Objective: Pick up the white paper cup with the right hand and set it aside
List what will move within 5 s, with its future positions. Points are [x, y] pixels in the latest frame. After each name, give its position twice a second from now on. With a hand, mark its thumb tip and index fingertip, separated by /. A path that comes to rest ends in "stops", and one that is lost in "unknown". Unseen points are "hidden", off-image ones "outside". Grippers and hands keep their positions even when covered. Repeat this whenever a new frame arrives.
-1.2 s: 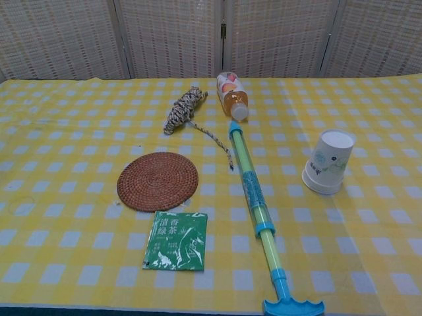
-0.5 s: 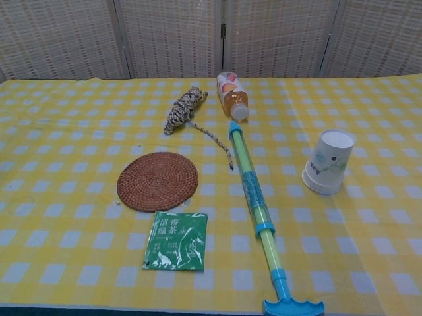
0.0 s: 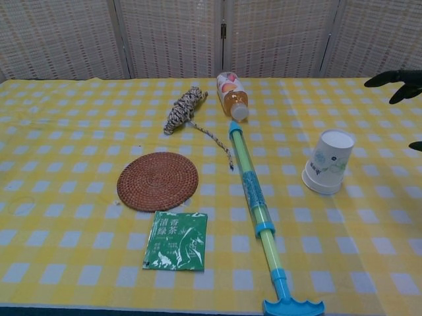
white paper cup with blue flower print: [329, 159] [329, 159] [329, 159] [329, 159] [330, 156] [336, 138] [364, 115] [390, 137] [380, 156] [370, 162] [367, 164]
right robot hand: [409, 145]/[365, 85] [375, 152]/[333, 108] [356, 156]/[322, 124] [347, 155]/[318, 131] [344, 151]/[320, 132] [353, 133]/[328, 112] [386, 109]/[360, 87] [411, 132]/[387, 111] [399, 151]/[376, 130] [390, 157]/[367, 133] [396, 158]/[365, 118]

